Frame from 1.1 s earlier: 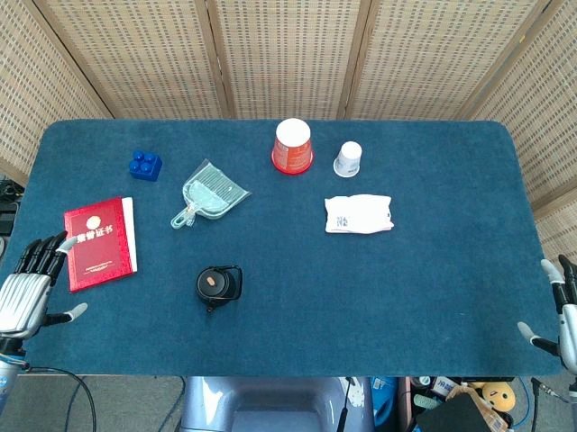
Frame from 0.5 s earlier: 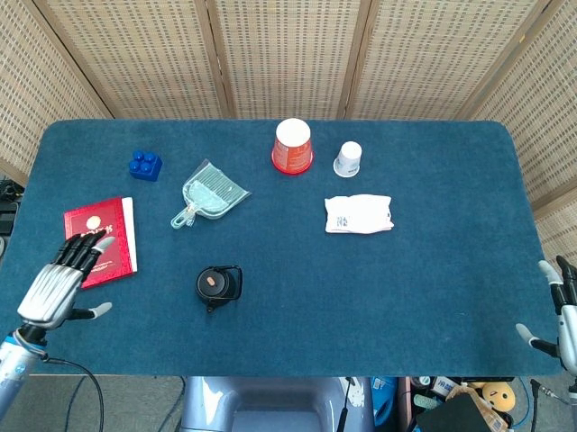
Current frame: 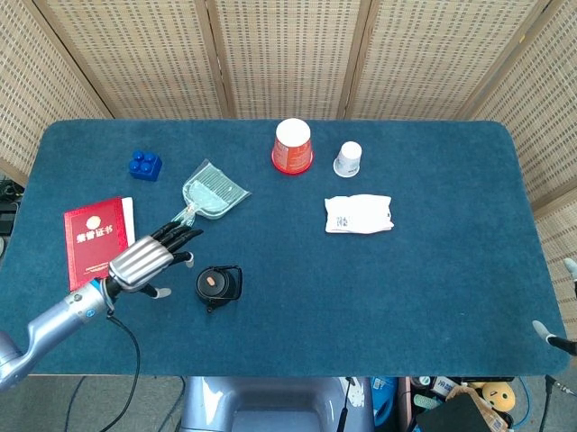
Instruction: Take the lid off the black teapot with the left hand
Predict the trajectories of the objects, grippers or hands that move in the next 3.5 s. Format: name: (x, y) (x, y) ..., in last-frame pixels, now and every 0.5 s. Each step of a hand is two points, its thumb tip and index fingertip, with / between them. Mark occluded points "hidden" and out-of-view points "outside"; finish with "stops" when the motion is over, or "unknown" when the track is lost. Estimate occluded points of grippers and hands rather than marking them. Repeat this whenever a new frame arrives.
black teapot lid: (211, 283) (211, 283) (211, 283) (211, 283) (207, 277) (194, 268) (179, 266) (180, 270)
left robot hand: (170, 291)/(190, 266) (192, 281)/(203, 271) (202, 283)/(213, 274) (207, 285)/(215, 278) (203, 279)/(209, 273) (189, 269)/(194, 264) (173, 269)/(186, 247) (170, 276)/(198, 229)

